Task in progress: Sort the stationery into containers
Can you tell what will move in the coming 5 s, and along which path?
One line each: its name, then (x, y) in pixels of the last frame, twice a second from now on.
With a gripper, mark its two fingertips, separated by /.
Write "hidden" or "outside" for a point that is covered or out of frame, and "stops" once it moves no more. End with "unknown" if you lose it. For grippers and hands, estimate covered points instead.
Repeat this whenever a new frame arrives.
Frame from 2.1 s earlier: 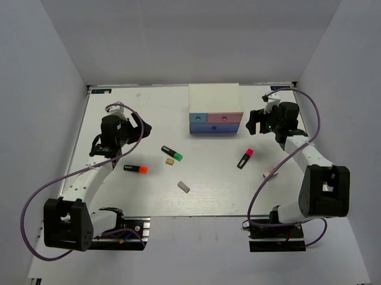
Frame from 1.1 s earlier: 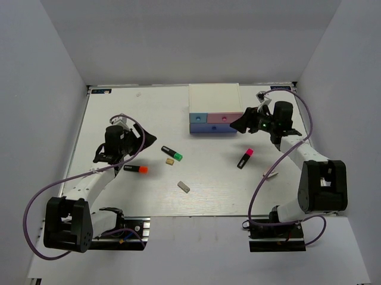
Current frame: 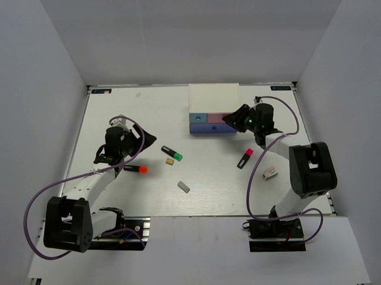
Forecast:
orange highlighter: (136, 169) (136, 169) (136, 169) (136, 169) (136, 169) (135, 168) (137, 162) (159, 135) (202, 100) (226, 113) (226, 121)
pink drawer: (224, 112) (224, 112) (225, 117) (226, 121) stops
robot's left gripper: (144, 145)/(155, 138) (144, 145)/(155, 138) (144, 150)/(155, 142) (144, 154)/(153, 145) (140, 163)/(147, 153) (136, 174)/(143, 165) (139, 169)/(141, 166) (161, 136)/(165, 134) (201, 105)/(204, 107) (221, 116)/(224, 119) (220, 103)/(228, 113)
robot's right gripper: (223, 118)/(226, 121) (221, 118)/(225, 121) (222, 120)/(224, 122) (223, 131)/(225, 133) (219, 133)/(227, 140) (221, 138)/(229, 143) (221, 137)/(230, 138) (233, 136)/(236, 135) (234, 142)/(242, 137) (240, 141)/(250, 136) (240, 148)/(251, 141)

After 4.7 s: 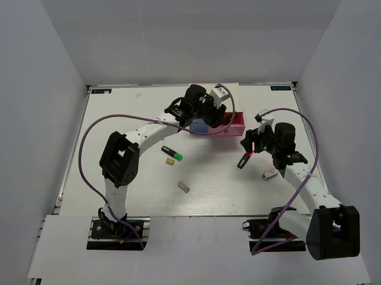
pink highlighter: (245, 159) (245, 159) (245, 159) (245, 159) (245, 159) (246, 163) (243, 168) (235, 136) (230, 115) (233, 120) (233, 121)
robot's left gripper: (219, 114)/(225, 121) (219, 103)/(228, 111) (177, 130)/(195, 130) (167, 142)/(185, 138) (166, 145)/(182, 139) (167, 153)/(182, 143) (168, 150)/(183, 139) (162, 156)/(177, 144) stops
robot's right gripper: (241, 142)/(252, 136) (240, 161)/(245, 147) (248, 161)/(244, 147) (254, 168)/(248, 154) (251, 164)/(245, 151) (250, 166)/(246, 158) (248, 175)/(246, 170) (236, 140)/(235, 134) (230, 114)/(231, 108) (227, 119)/(228, 110) (227, 120)/(229, 112)

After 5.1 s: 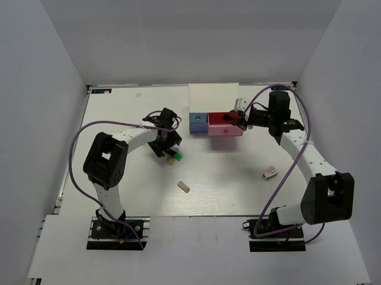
green highlighter: (172, 153) (172, 154) (174, 143) (196, 104) (219, 103) (223, 113) (222, 120) (221, 124) (221, 123) hidden hidden
pink drawer: (226, 123) (226, 123) (226, 123) (226, 123) (226, 123) (226, 123) (226, 123) (226, 123) (226, 123) (225, 116) (224, 112)
robot's left gripper: (164, 155)/(177, 145) (167, 152)/(173, 149) (169, 146)/(174, 144) (191, 94)/(197, 94) (222, 97)/(225, 101) (226, 99)/(231, 107) (216, 105)/(223, 112) (192, 115)/(205, 120) (167, 142)/(183, 137) (163, 155)/(175, 142) (162, 161)/(173, 146)
robot's right gripper: (227, 121)/(229, 112) (228, 128)/(231, 119) (229, 130)/(238, 113) (239, 117)/(239, 117) (244, 119)/(244, 119) (241, 124)/(245, 120) (239, 134)/(240, 133) (236, 139)/(236, 138) (233, 131)/(233, 130) (230, 123)/(232, 121) (229, 120)/(231, 117)

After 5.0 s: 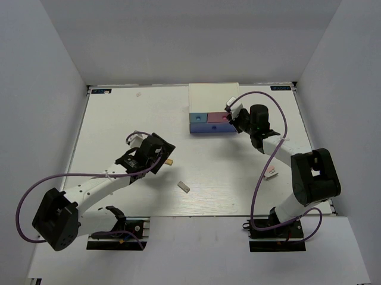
small light blue drawer: (198, 113) (199, 113) (199, 113) (199, 113) (199, 113) (199, 113) (199, 113) (199, 116) (199, 120) stops
robot's left gripper: (162, 161)/(173, 147) (162, 164)/(174, 149) (161, 165)/(173, 151) (161, 163)/(174, 151) (158, 163)/(172, 152) (157, 165)/(171, 153) (157, 165)/(171, 154) (156, 165)/(170, 153) (156, 165)/(170, 153) (156, 164)/(170, 153) (165, 159)/(165, 159)
robot's right gripper: (229, 119)/(231, 117) (227, 120)/(230, 116) (219, 140)/(224, 132) (199, 127)/(204, 124) (195, 123)/(202, 125) (196, 121)/(202, 123) (196, 119)/(201, 121) (197, 122)/(199, 123) (193, 131)/(202, 134) (198, 134)/(209, 134) (233, 144)/(233, 144)

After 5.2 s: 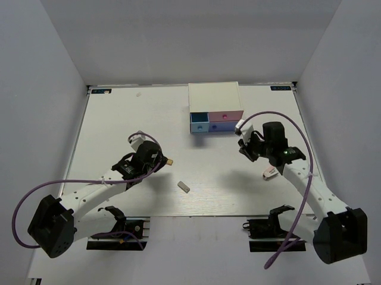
pink and white mini stapler: (270, 173) (270, 173) (270, 173) (270, 173) (265, 167) (233, 139) (201, 104) (195, 105) (195, 110) (196, 110) hidden
robot's left gripper: (166, 159)/(166, 158) (164, 162)/(168, 159) (164, 163)/(168, 160) (164, 164)/(168, 161) (160, 166)/(174, 157) stops
robot's right gripper: (239, 151)/(240, 150) (264, 175)/(264, 158) (272, 178)/(268, 160) (269, 184)/(265, 168) (268, 172)/(266, 165) (228, 143)/(227, 136) (197, 108)/(198, 101) (190, 111)/(191, 105) (191, 116)/(192, 111) (192, 115)/(193, 110) (192, 120)/(195, 111)

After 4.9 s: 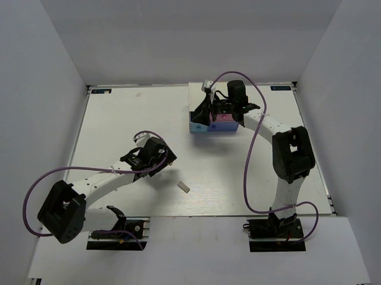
small light blue drawer: (199, 121) (199, 121) (199, 121) (199, 120) (198, 116) (198, 113) stops
robot's right gripper: (192, 120)/(195, 111) (193, 117)/(194, 114) (196, 120)/(196, 120) (197, 123)/(197, 123) (200, 122)/(200, 122) (202, 122)/(202, 122) (206, 132)/(210, 124) (203, 118)/(203, 118) (206, 116)/(206, 116) (203, 138)/(214, 126) (215, 135)/(221, 135)

